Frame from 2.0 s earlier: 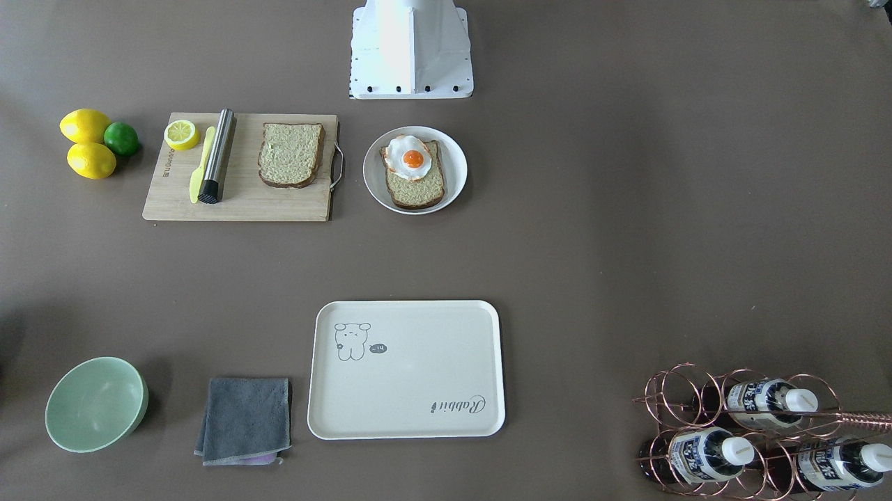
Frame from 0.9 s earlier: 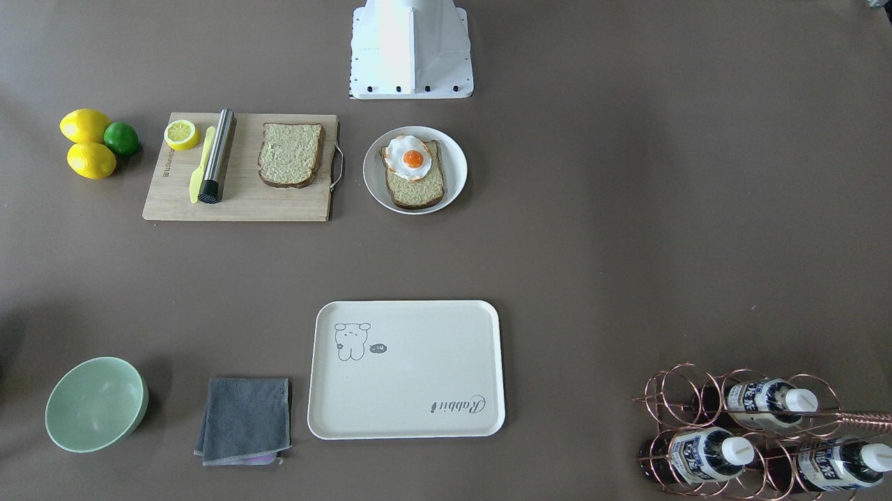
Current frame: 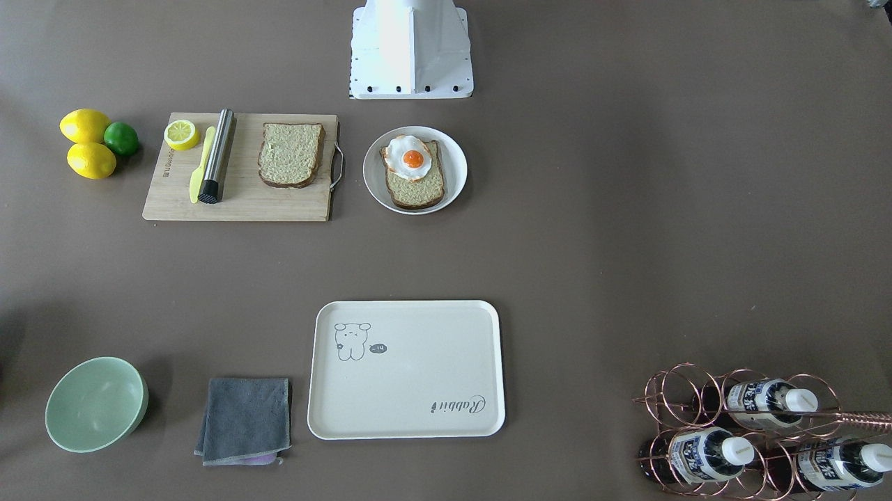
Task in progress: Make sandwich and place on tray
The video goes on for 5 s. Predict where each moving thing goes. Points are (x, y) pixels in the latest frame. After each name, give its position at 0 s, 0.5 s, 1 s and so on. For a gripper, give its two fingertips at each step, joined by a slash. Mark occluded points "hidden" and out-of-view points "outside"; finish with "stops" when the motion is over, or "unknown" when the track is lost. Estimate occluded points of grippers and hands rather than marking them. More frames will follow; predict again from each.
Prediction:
robot's left gripper: outside outside outside outside outside outside outside outside outside (883, 213)/(819, 185) (833, 214)/(772, 186)

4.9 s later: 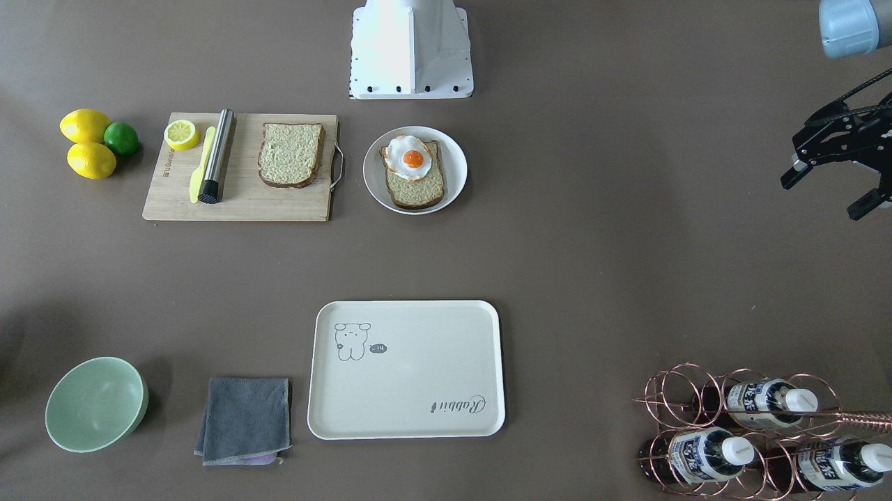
robot's left gripper: (848, 214)/(785, 185) (759, 216)/(704, 193) (664, 220)/(612, 204) (625, 217)/(575, 203) (607, 220)/(556, 207) stops
robot's right gripper: outside outside (28, 200)/outside (131, 198)/(86, 214) (203, 182)/(160, 198) (261, 166)/(220, 181) (283, 154)/(243, 168) (285, 147)/(246, 160) (285, 149)/(252, 158) (277, 153)/(260, 158) (278, 142)/(275, 143)

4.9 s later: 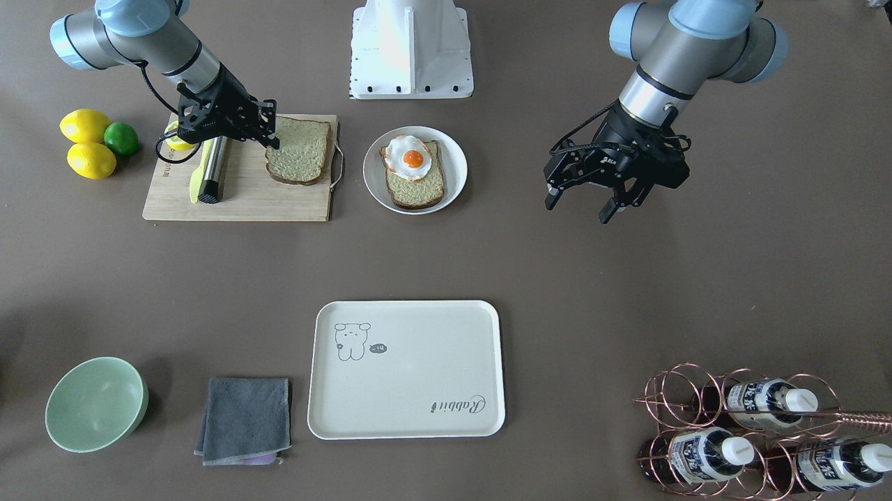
plain bread slice: (298, 150) (327, 143) (355, 137) (382, 144) (405, 150) (410, 154) stops
robot's left gripper: (600, 220)/(551, 207) (600, 221)/(551, 208) (601, 221)/(552, 208) (601, 223)/(552, 211) (601, 226)/(552, 214) (601, 227)/(552, 215) (601, 228)/(552, 215) (590, 223)/(542, 210) (547, 203)/(502, 191) (508, 182)/(467, 170) (485, 164)/(450, 155)
robot's right gripper: (277, 147)/(272, 149) (288, 128)/(285, 129) (334, 135)/(332, 136) (367, 138)/(365, 139) (385, 148)/(382, 149) (392, 152)/(389, 153) (397, 150)/(382, 157) (390, 147)/(354, 163) (350, 165)/(310, 177) (292, 192)/(250, 199) (266, 200)/(223, 207)

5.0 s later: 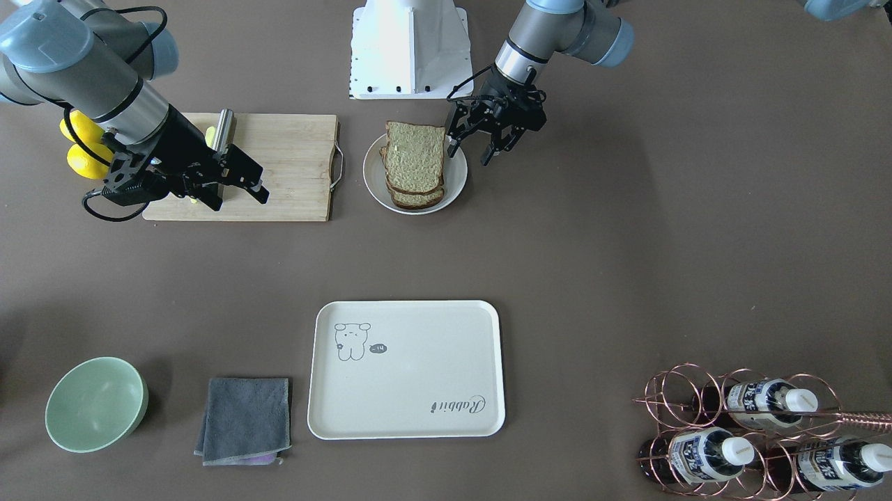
plain bread slice: (414, 157) (414, 157) (414, 157) (414, 156) (413, 151) (408, 148) (400, 153) (392, 160) (386, 183) (383, 229) (390, 285)
plain bread slice: (414, 174) (414, 174) (414, 174) (413, 173) (412, 170) (408, 167) (401, 173) (394, 181) (390, 203) (389, 247) (397, 301)
round white plate: (414, 170) (414, 170) (414, 170) (414, 169) (413, 167) (409, 163) (403, 169) (396, 176) (391, 198) (389, 242) (398, 296)
robot's left gripper: (484, 164)/(450, 155) (472, 161)/(450, 156) (472, 165)/(452, 160) (471, 168)/(455, 165) (464, 168)/(457, 167) (458, 165)/(456, 165) (458, 164)/(457, 163) (458, 168)/(456, 168) (437, 175)/(435, 175) (440, 212)/(438, 212) (442, 272)/(441, 273)

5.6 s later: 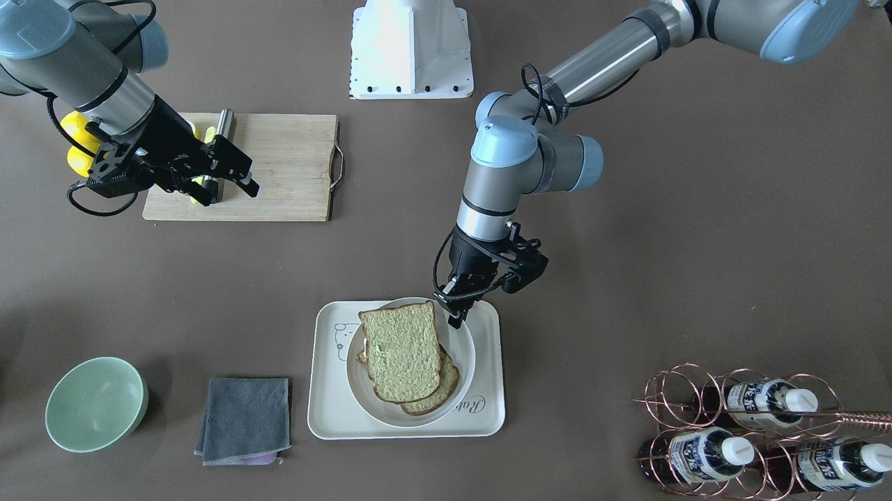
robot's left gripper: (457, 323)/(456, 324) (460, 330)/(458, 331) (468, 321)/(448, 331) (510, 316)/(468, 328) (559, 298)/(512, 304) (607, 282)/(559, 285) (706, 267)/(655, 265) (824, 255)/(768, 245) outside outside outside
robot's right gripper: (256, 194)/(212, 203) (255, 196)/(211, 205) (252, 198)/(208, 206) (246, 200)/(202, 209) (213, 217)/(166, 228) (166, 242)/(115, 250) (81, 244)/(18, 251) outside outside outside outside

